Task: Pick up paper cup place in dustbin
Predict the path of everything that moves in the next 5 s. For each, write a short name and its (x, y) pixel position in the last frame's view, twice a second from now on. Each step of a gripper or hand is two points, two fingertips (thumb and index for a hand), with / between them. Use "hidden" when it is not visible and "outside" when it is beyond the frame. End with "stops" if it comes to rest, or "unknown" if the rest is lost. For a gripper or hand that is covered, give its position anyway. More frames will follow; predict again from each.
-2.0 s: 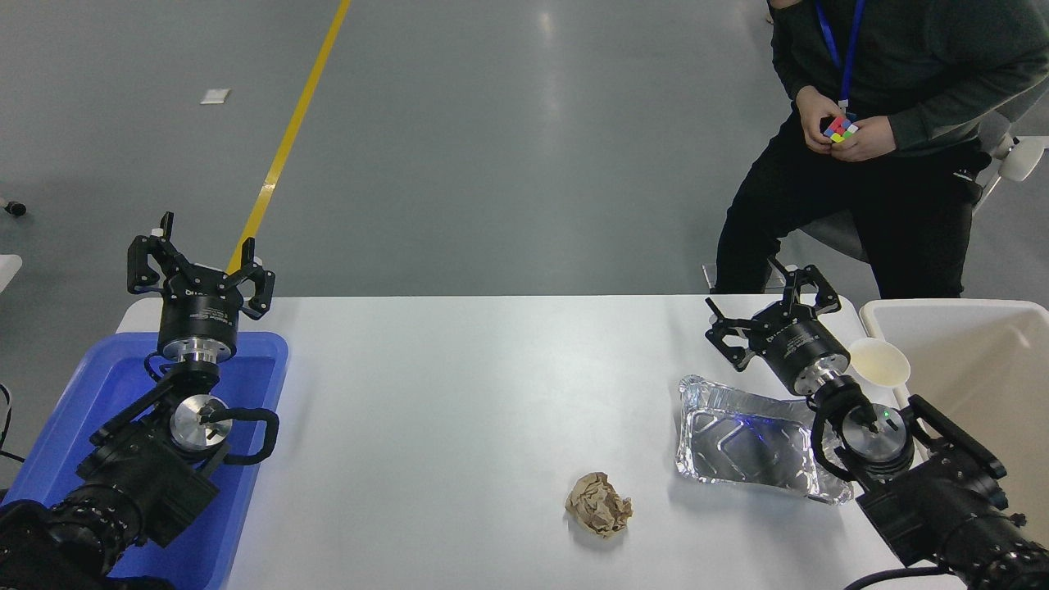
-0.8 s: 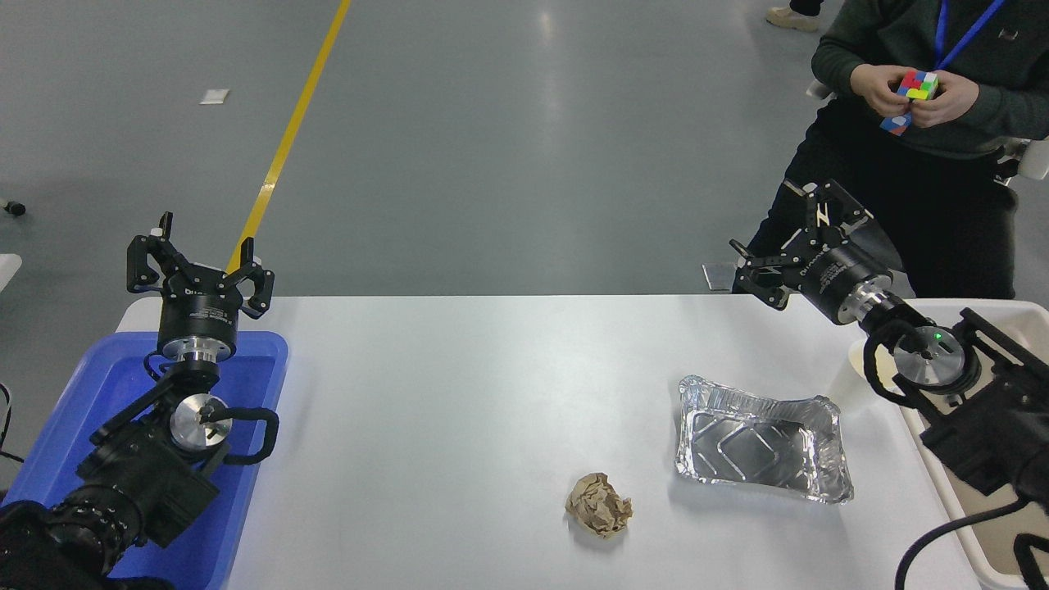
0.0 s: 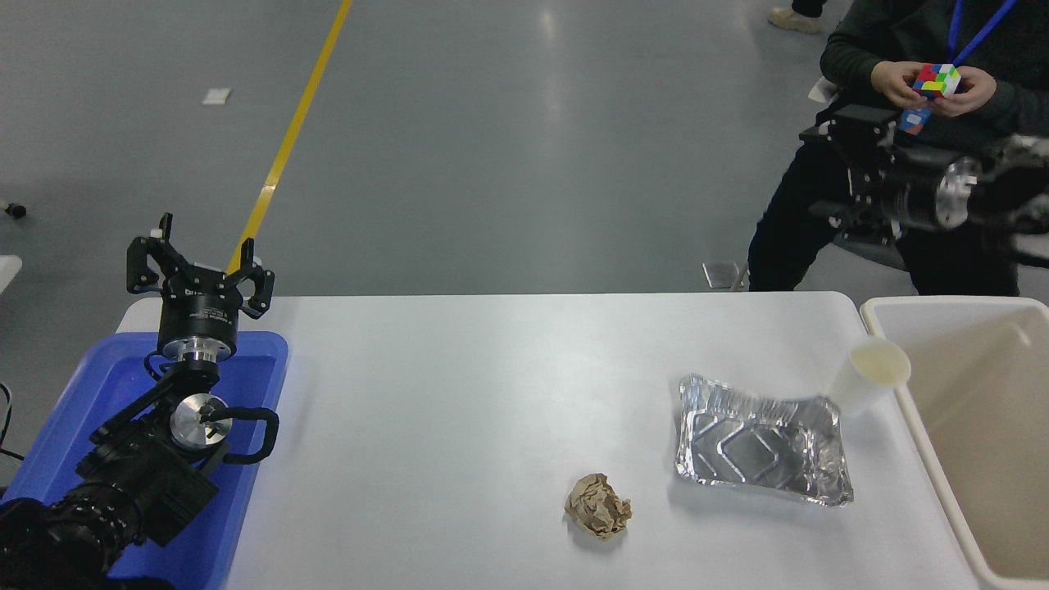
multicolored puzzle cube: (938, 80) (968, 66) (993, 66) (990, 68) (991, 75) (992, 75) (988, 70) (988, 72) stops
left hand: (926, 67)/(924, 95) (954, 57)/(960, 82) (983, 52)/(984, 71) (973, 57)/(986, 84) (973, 67)/(989, 95) (980, 64)/(982, 84) (978, 55)/(985, 84) (977, 58)/(984, 84) (977, 59)/(985, 82) (978, 62)/(987, 92) (979, 69)/(987, 89)
right hand: (959, 70)/(936, 98) (986, 58)/(973, 84) (1013, 57)/(997, 81) (1010, 53)/(999, 80) (1009, 59)/(1001, 87) (1013, 62)/(1004, 85) (1008, 55)/(1005, 75) (1010, 61)/(1002, 85) (1011, 63)/(1001, 85) (1016, 63)/(1008, 83) (1014, 68)/(995, 90)
robot's right gripper: (816, 143)/(839, 207) (877, 176)/(949, 202) (966, 220)/outside (925, 306)/(1023, 307) (916, 311)/(1009, 300) (912, 322)/(996, 320) (890, 338)/(964, 341) (892, 353)/(964, 354) (886, 357)/(944, 360) (887, 366)/(912, 367) (901, 368)/(901, 368)

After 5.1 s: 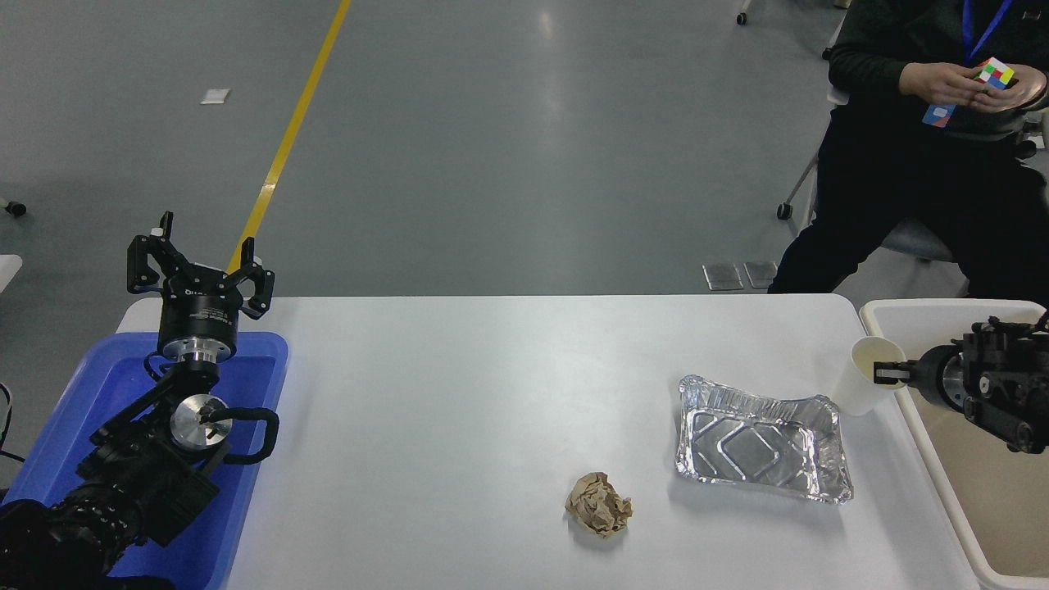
white paper cup: (867, 375) (880, 344) (949, 252) (1016, 216) hidden hidden hidden (1026, 426) hidden hidden hidden
left hand: (979, 70)/(987, 87) (1000, 59)/(996, 76) (988, 54)/(991, 72) (995, 55)/(990, 73) (995, 54)/(998, 69) (994, 55)/(997, 75) (989, 52)/(995, 74) (991, 57)/(988, 75) (985, 56)/(993, 82) (988, 56)/(992, 86) (996, 53)/(994, 74)
robot's right gripper: (901, 368)/(901, 368) (918, 329)/(918, 329) (998, 232)/(998, 232) outside outside outside outside outside outside outside (1027, 92)/outside

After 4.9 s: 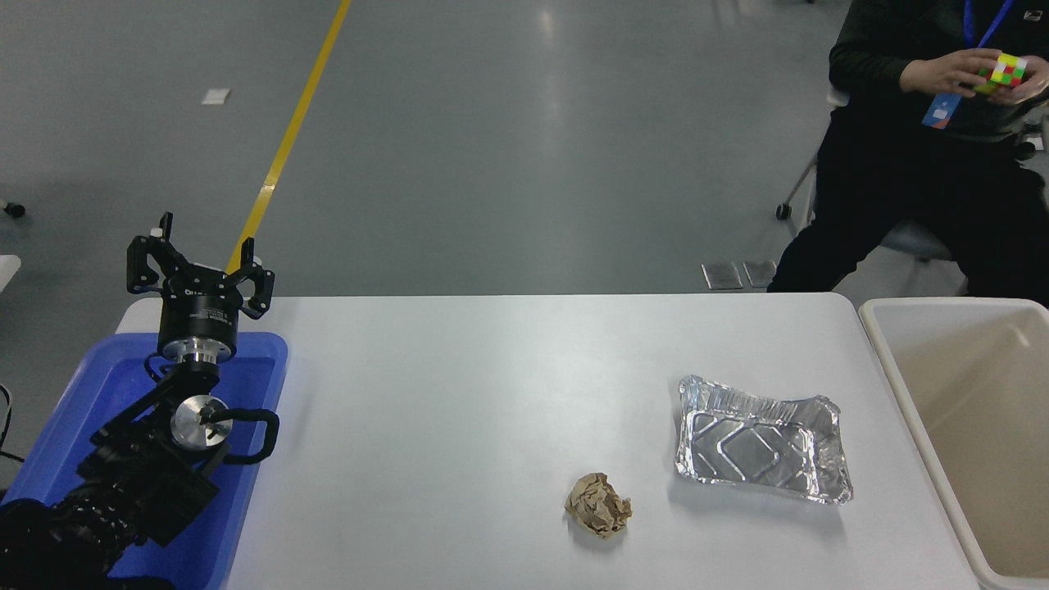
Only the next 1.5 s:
robot's right gripper: outside (927, 116)/(1002, 146) (807, 238)/(888, 248) (795, 338)/(882, 339)

